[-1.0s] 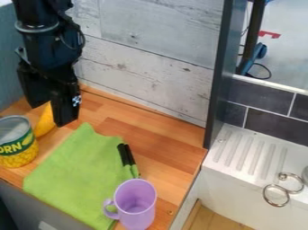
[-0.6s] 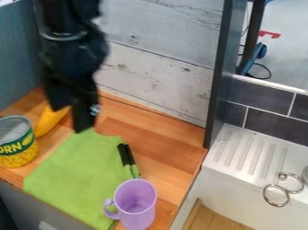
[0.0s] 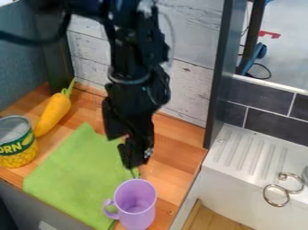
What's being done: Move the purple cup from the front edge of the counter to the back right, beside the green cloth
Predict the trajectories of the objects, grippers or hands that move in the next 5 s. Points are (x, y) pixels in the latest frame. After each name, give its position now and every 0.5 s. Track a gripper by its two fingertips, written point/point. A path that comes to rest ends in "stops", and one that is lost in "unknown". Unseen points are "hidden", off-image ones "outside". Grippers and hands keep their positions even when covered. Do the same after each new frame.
purple plastic cup: (133, 205) (133, 205) (133, 205) (134, 206) (134, 207) (146, 182) (158, 157) (164, 150) (176, 142) (175, 146) (178, 150)
black robot gripper: (111, 139)/(128, 168) (113, 161)/(129, 191) (112, 177)/(127, 207) (116, 188)/(126, 206) (121, 198)/(126, 204) (131, 173)/(136, 179) (141, 148)/(146, 154) (145, 146)/(152, 149) (156, 140)/(165, 143) (156, 145)/(164, 147) (153, 146)/(169, 148)

